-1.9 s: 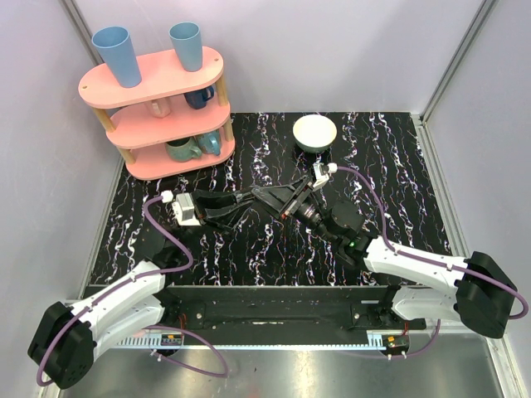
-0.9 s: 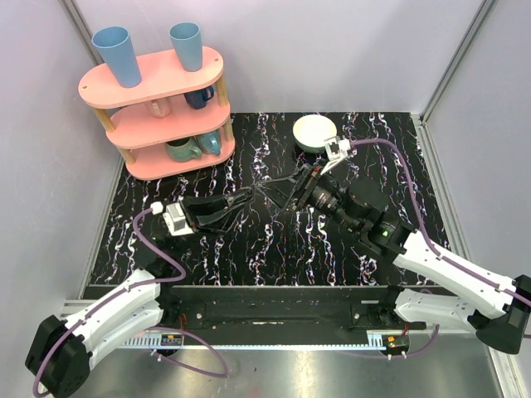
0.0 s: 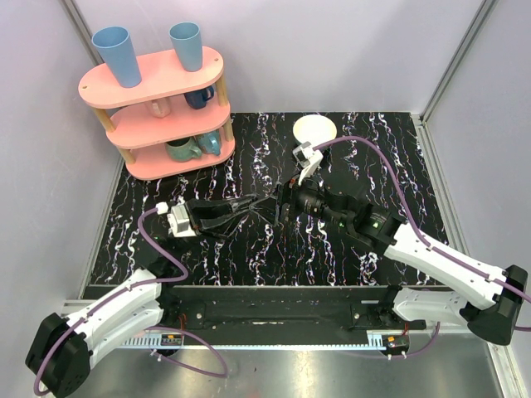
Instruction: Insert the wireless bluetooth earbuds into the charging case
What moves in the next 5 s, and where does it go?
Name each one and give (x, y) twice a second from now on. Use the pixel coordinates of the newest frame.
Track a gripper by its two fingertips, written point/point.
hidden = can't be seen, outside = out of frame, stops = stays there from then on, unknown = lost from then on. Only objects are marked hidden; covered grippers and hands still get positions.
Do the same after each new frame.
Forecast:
black charging case: (245, 203) (241, 204) (241, 209) (238, 211) stops
black earbud: (250, 201) (247, 203) (247, 208) (245, 210) stops
left gripper: (251, 198)/(251, 209) (247, 200)/(249, 211) (245, 205)/(248, 218) (243, 208)/(247, 220) (240, 209)/(243, 221) stops
right gripper: (250, 203)/(250, 206) (248, 203)/(248, 206) (247, 198)/(247, 201) (260, 192)/(260, 196) (325, 184)/(324, 190) (356, 185)/(354, 191) (356, 188)/(355, 193) (351, 199)/(351, 205) (346, 206)/(348, 212) (342, 211)/(346, 216) (341, 212)/(345, 218)

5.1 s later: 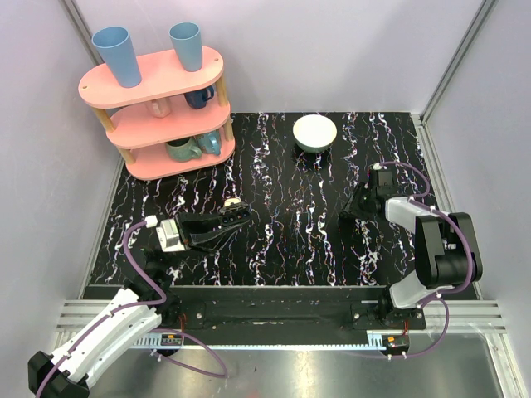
black earbud: (344, 214) (344, 214) (344, 214) (344, 214) (343, 214) (343, 215) (335, 209) (327, 202) (315, 197) (295, 200) (273, 209)
right gripper: (340, 212)/(345, 218) (340, 213)/(344, 218) (345, 205)/(348, 210) (342, 212)/(346, 216) (341, 213)/(344, 217) (339, 214)/(343, 217) (333, 208)/(335, 211) (326, 201)/(327, 204) (315, 195)/(315, 198) (295, 197)/(295, 201) (274, 207)/(274, 211)

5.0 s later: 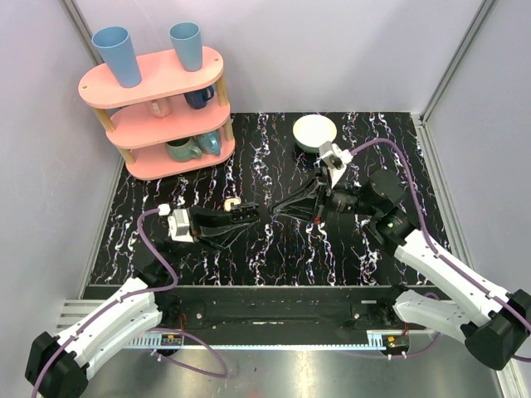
black earbud: (271, 210) (255, 214) (247, 212) (246, 213) (245, 214) (245, 216) hidden hidden hidden hidden hidden
right gripper: (272, 207)/(272, 211) (255, 211)/(255, 216) (247, 210)/(247, 214) (247, 210)/(247, 215) (247, 207)/(246, 217) (251, 201)/(247, 217) (255, 192)/(248, 213) (248, 194)/(241, 216) (245, 195)/(238, 218) (244, 192)/(236, 215) (244, 185)/(233, 209)

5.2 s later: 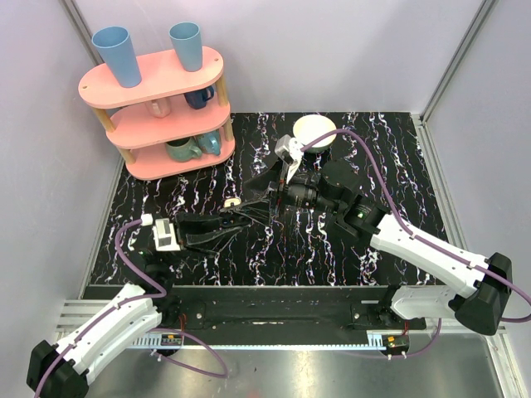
black charging case: (235, 217) (234, 215) (233, 213) (231, 210) (226, 212) (221, 213) stops
black earbud: hidden hidden hidden (238, 210) (232, 211) (227, 211) stops
left gripper: (240, 216)/(242, 227) (239, 213)/(241, 225) (238, 211)/(241, 223) (236, 209)/(239, 221) (231, 209)/(234, 221) (226, 210)/(229, 221) stops
right gripper: (244, 184)/(232, 209) (243, 183)/(232, 208) (243, 181)/(232, 206) (264, 160)/(253, 181) (254, 180)/(245, 195) (243, 199)/(238, 210) (233, 210)/(230, 225) (230, 214)/(227, 229) (228, 214)/(226, 230) (227, 218)/(225, 233) (230, 221)/(228, 236)

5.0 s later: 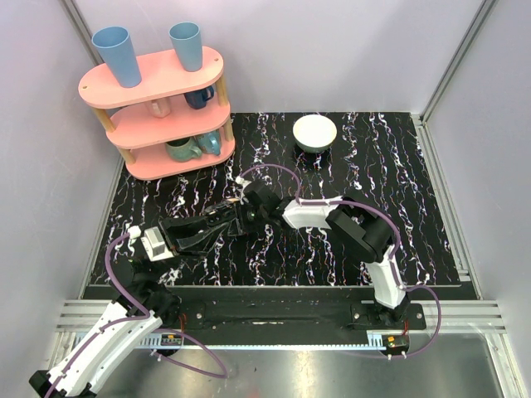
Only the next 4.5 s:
right gripper: (230, 221)/(228, 235) (229, 223)/(228, 236) (229, 224)/(227, 237) (228, 225)/(227, 238) (230, 227)/(228, 239) (245, 228)/(243, 238) (253, 229)/(251, 238) (250, 236)/(249, 243) (248, 241)/(247, 247) (247, 243)/(246, 249)

